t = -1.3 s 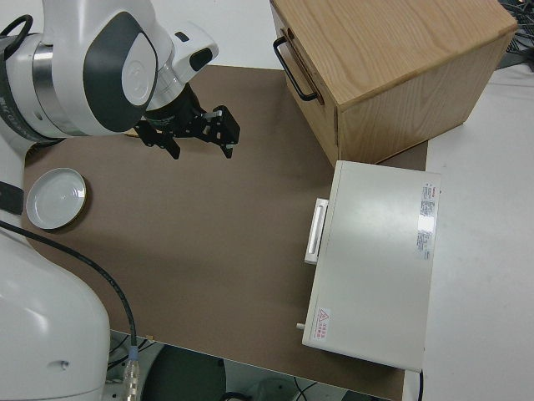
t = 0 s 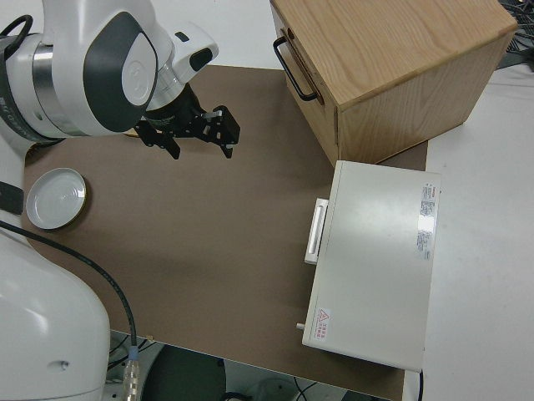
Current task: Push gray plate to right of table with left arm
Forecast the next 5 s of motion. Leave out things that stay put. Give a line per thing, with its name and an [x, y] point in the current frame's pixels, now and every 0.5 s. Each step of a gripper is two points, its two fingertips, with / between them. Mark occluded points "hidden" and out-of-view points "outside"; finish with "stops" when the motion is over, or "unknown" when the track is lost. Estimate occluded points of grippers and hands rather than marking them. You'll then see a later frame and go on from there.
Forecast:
gray plate: [56, 199] [56, 199] [56, 199] [58, 198] [68, 200] [100, 206] [130, 212] [156, 218] [179, 224] stops
left gripper: outside outside [38, 202]/[24, 208] [38, 202]/[29, 206] [46, 203]/[44, 206] [77, 211]/[74, 213] [106, 218]/[103, 221] [131, 225]/[128, 228] [153, 231]/[148, 234] [154, 229]/[135, 235] [98, 202]/[76, 210]

